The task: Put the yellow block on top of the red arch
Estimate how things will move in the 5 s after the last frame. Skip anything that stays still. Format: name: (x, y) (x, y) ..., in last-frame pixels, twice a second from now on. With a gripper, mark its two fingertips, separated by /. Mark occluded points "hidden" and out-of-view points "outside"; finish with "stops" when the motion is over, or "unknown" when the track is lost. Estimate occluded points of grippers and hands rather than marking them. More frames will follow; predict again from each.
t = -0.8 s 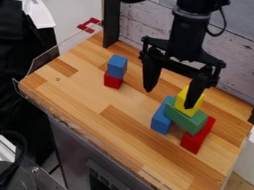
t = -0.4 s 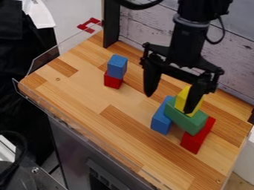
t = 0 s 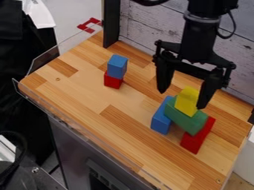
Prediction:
yellow cube: (189, 101) (189, 101) (188, 100) (164, 66) (141, 50) (127, 46) (118, 47) (117, 51) (116, 54) stops
black robot gripper: (162, 93)/(200, 109) (166, 99)/(202, 115) (171, 104)/(200, 115) (147, 73)/(174, 80) (126, 58)/(151, 62) (113, 53)/(137, 56) (105, 54)/(128, 56) (102, 58)/(126, 60) (101, 60)/(127, 62) (92, 43)/(126, 48) (112, 65)/(151, 75)

